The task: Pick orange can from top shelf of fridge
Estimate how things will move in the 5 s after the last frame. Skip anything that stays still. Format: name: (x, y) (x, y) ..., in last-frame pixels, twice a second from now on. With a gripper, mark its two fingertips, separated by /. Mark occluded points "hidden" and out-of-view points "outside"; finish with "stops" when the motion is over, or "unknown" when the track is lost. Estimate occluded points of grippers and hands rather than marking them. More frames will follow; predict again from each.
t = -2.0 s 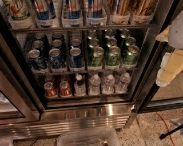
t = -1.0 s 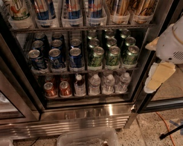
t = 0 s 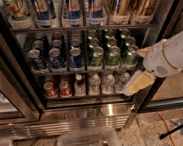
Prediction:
robot gripper: (125, 93)/(137, 52) (121, 90)/(136, 51) (108, 78)/(134, 50) (96, 66)/(131, 46) (91, 59)/(128, 39) (88, 60)/(127, 41) (81, 62)/(123, 43) (74, 57)/(118, 39) (69, 48)/(118, 35) (79, 47)/(125, 42) (80, 45)/(126, 41)

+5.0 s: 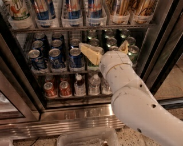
robot gripper: (80, 45)/(126, 41) (82, 44)/(131, 39) (86, 46)/(137, 37) (92, 45)/(143, 36) (96, 42)/(148, 33) (100, 38)/(151, 28) (101, 38)/(148, 27) (97, 42)/(141, 28) (100, 41)/(144, 28) (102, 40)/(146, 25) (104, 40)/(148, 23)

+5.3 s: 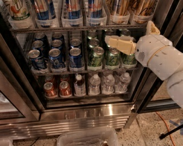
robot gripper: (106, 39)/(150, 21) (107, 39)/(152, 22) (107, 34)/(152, 18) (105, 30)/(150, 14) (102, 31)/(147, 15) (100, 32)/(145, 16) (104, 29)/(140, 16) (110, 25)/(133, 17) (111, 24)/(130, 17) (110, 23)/(130, 16) (109, 23)/(130, 15)

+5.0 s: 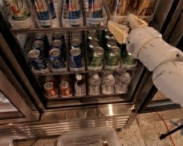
robot gripper: (109, 23)/(130, 15) (108, 22)/(132, 13) (108, 20)/(133, 11) (109, 17)/(133, 8) (108, 14)/(132, 5) (108, 11)/(131, 2) (107, 9)/(131, 1) (106, 8)/(129, 0) (106, 7)/(128, 0) (106, 6)/(128, 0) (108, 6)/(127, 0)

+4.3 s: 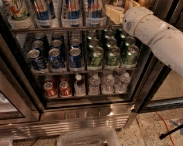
orange can: (120, 7) (119, 7) (119, 7) (119, 4) (119, 2) (119, 1) (119, 2) (117, 5) (112, 15) (107, 25) (103, 33)
robot gripper: (106, 6)/(128, 0) (107, 6)/(127, 0) (109, 5)/(127, 0) (109, 3)/(127, 0) (108, 1)/(127, 0) (108, 0)/(127, 0) (107, 2)/(127, 0) (105, 6)/(127, 0) (100, 17)/(121, 7) (94, 29)/(115, 16) (91, 37)/(111, 24)

